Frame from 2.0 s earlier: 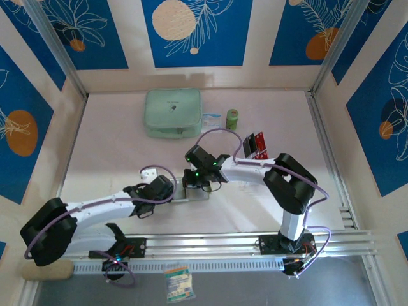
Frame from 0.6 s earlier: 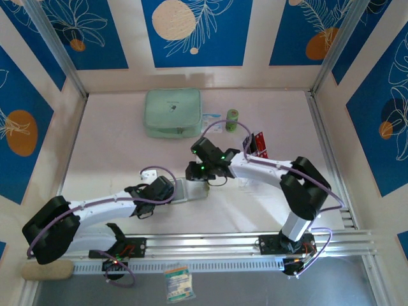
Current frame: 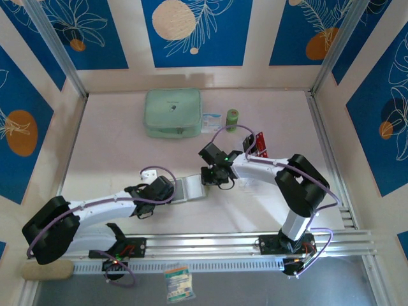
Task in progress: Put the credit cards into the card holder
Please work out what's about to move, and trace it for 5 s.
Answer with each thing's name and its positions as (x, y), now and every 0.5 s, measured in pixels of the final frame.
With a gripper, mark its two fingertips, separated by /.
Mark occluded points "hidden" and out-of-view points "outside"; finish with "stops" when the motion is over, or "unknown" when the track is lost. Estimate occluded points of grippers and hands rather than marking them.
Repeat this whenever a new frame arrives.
robot's left gripper: (142, 194)/(164, 191) (148, 183)/(170, 181) (167, 176)/(188, 175) (177, 179)/(197, 180) (175, 184)/(196, 185) (175, 185)/(196, 187) (175, 187)/(194, 188) (175, 187)/(194, 188) (175, 187)/(194, 188) (175, 186)/(194, 188) (172, 181)/(193, 182)
robot's right gripper: (206, 180)/(210, 180) (218, 182)/(218, 182) (216, 176)/(219, 176) (209, 177)/(209, 177) (208, 179)/(208, 179) (203, 180)/(204, 180) (203, 180)/(203, 180) (202, 175)/(204, 176) (203, 180)/(208, 181) (201, 178)/(205, 180) (198, 178)/(202, 180)

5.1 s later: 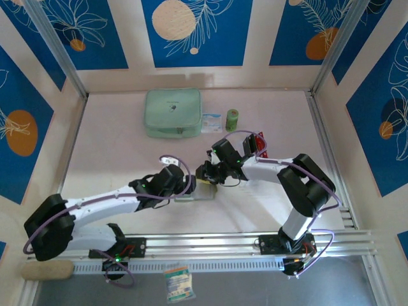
red credit card: hidden hidden hidden hidden hidden hidden (256, 165) (256, 165) (256, 166) (255, 165) (248, 162)
robot's left gripper: (170, 178)/(191, 179) (160, 179)/(181, 180) (157, 182)/(179, 183) (158, 185)/(179, 186) (158, 187)/(180, 188) stops
robot's right gripper: (196, 178)/(201, 179) (186, 176)/(193, 178) (182, 178)/(190, 181) (180, 177)/(190, 181) (180, 177)/(190, 181) (191, 165)/(201, 168) (245, 156)/(254, 157) (258, 158)/(265, 159) (258, 160)/(262, 160) (259, 160)/(260, 160) (252, 154)/(252, 154)

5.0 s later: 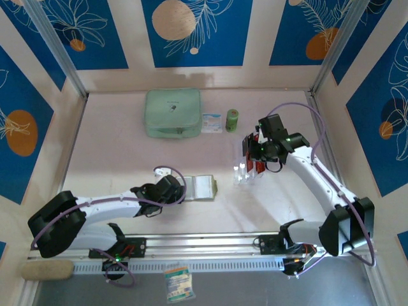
red credit card: (249, 161) (228, 170) (208, 178) (194, 183) stops
robot's right gripper: (253, 155)/(253, 155) (225, 167)/(225, 167) (205, 180)/(205, 180) (199, 178)/(200, 178) (198, 178)/(198, 178) (200, 174)/(200, 174) (201, 175)/(201, 175) stops

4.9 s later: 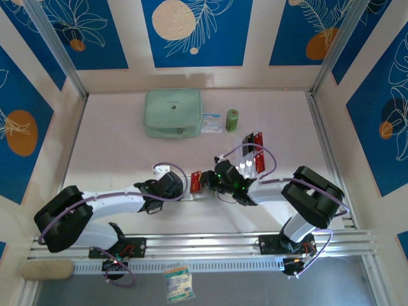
red credit card: (196, 182) (195, 183) (196, 185) (196, 187) (196, 188) (193, 188) (189, 188) (189, 188) (187, 188) stops
robot's right gripper: (201, 177)/(202, 177) (201, 178)/(201, 178) (202, 181)/(202, 181) (203, 182)/(203, 182) (203, 184)/(203, 184) (200, 184)/(200, 184) (194, 184)/(197, 184) (194, 181)/(194, 181) (194, 184)/(195, 184) (187, 185)/(187, 185) (187, 182)/(187, 182)

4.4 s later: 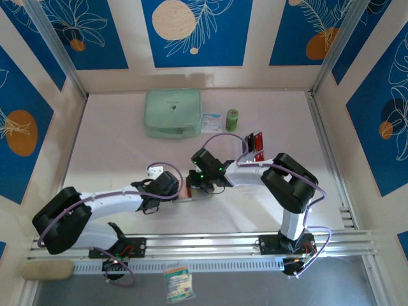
robot's left gripper: (149, 191)/(171, 189) (149, 191)/(170, 189) (149, 191)/(170, 189) (149, 191)/(170, 189) (149, 191)/(170, 189) (149, 191)/(171, 189) (149, 191)/(171, 189) (150, 191)/(171, 189) (151, 186)/(173, 185) (162, 183)/(183, 182) (167, 187)/(188, 187)
robot's right gripper: (189, 184)/(189, 184) (187, 183)/(187, 183) (190, 186)/(190, 186) (191, 188)/(191, 188) (190, 189)/(190, 189) (192, 181)/(192, 181) (190, 185)/(190, 185) (189, 182)/(189, 182) (198, 177)/(198, 177) (201, 176)/(201, 176) (203, 178)/(204, 178)

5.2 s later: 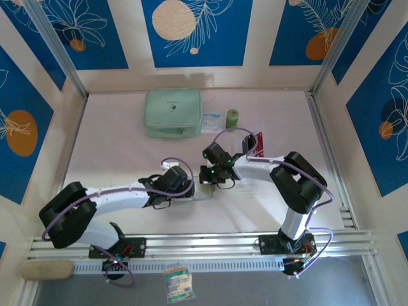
robot's left gripper: (168, 187)/(189, 186) (169, 186)/(191, 186) (170, 186)/(190, 187) (170, 186)/(189, 187) (170, 186)/(189, 187) (168, 185)/(188, 186) (157, 181)/(178, 181) (153, 183)/(175, 183) (155, 185)/(177, 185) (156, 188)/(177, 189) (156, 189)/(177, 189)
robot's right gripper: (203, 180)/(203, 180) (198, 181)/(199, 181) (197, 180)/(197, 180) (198, 176)/(201, 177) (198, 178)/(203, 179) (193, 179)/(197, 180) (180, 176)/(191, 178) (176, 179)/(186, 182) (175, 179)/(186, 182) (176, 177)/(187, 180) (207, 149)/(218, 153)

